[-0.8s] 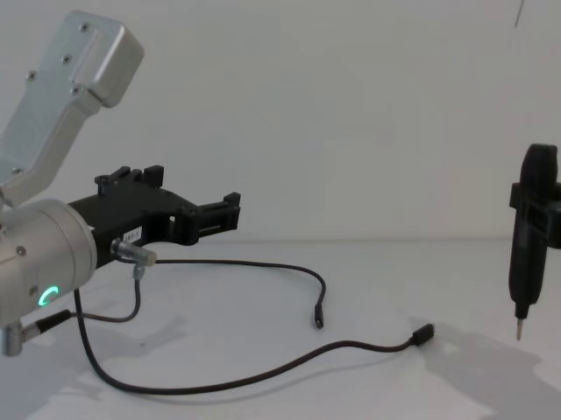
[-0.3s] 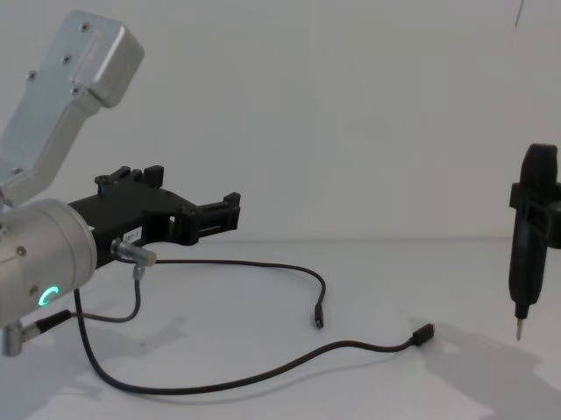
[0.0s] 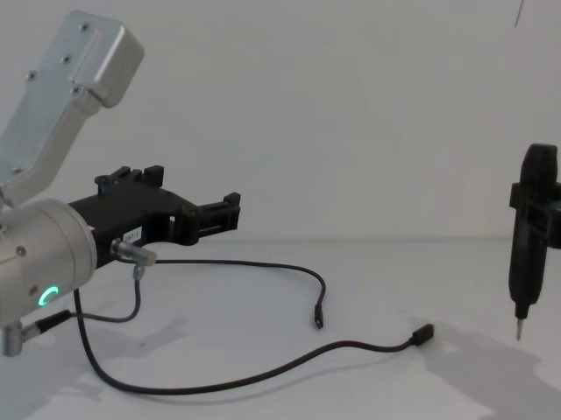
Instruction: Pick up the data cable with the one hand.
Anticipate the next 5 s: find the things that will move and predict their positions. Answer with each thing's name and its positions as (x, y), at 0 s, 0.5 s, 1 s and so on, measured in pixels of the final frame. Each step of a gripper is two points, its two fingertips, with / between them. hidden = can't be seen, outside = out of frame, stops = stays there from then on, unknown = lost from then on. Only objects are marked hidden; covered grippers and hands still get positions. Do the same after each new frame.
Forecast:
left gripper: (155, 178)/(234, 212) (155, 178)/(234, 212) (172, 184)/(248, 219) (199, 200)/(272, 236) (233, 240)/(306, 273) (267, 280)/(340, 310) (296, 315)/(368, 342) (305, 330)/(373, 357) (315, 341)/(369, 364) (327, 346)/(353, 359) (335, 348)/(343, 354)

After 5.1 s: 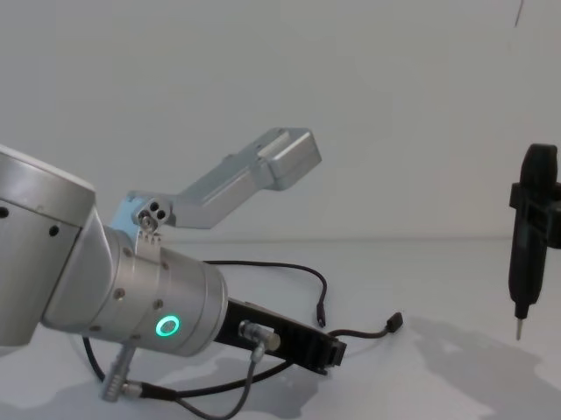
black data cable: (228, 337) (231, 335) (236, 321) (238, 315) stops
black voltage tester pen: (531, 230) (533, 216) (531, 162) (515, 144) (499, 134) (483, 132) (478, 137) (475, 143) (473, 148) (471, 153) (470, 154)
left gripper: (336, 348)/(342, 354) (340, 342)/(345, 347) (344, 311)/(349, 316) (343, 296)/(348, 301) (343, 290)/(348, 296) stops
right gripper: (516, 196)/(536, 192) (518, 182)/(537, 178) (519, 126)/(538, 125) (506, 106)/(525, 105) (489, 97)/(507, 97) (473, 95)/(491, 95) (467, 101)/(485, 101) (463, 108)/(482, 108) (462, 113)/(480, 113) (460, 118)/(478, 118) (459, 119)/(477, 119)

